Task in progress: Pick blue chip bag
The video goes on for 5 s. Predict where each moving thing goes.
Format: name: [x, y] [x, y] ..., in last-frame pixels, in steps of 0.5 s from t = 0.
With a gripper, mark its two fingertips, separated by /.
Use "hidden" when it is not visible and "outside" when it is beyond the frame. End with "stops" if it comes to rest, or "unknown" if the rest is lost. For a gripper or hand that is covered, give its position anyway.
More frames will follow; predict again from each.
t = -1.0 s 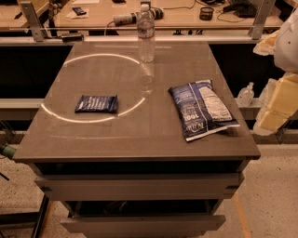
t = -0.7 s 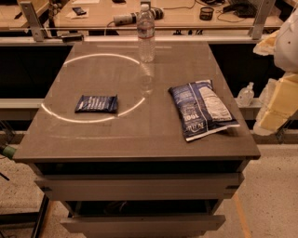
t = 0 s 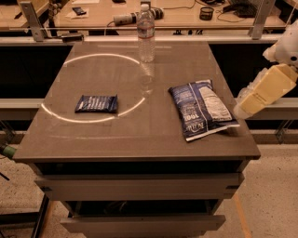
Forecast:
blue chip bag: [202, 110] [202, 110] [202, 110] [202, 110] [202, 110] [202, 110] [202, 110] [202, 110] [201, 110] [200, 105] [206, 84]
gripper with yellow fingers: [239, 114]/[239, 101] [218, 101]/[220, 94] [198, 97]/[203, 91] [193, 106]/[198, 99] [190, 113]/[195, 106] [186, 118]/[192, 109] [182, 122]/[189, 112] [186, 123]/[193, 111] [190, 123]/[197, 109] [196, 114]/[200, 105] [206, 90]/[210, 81]

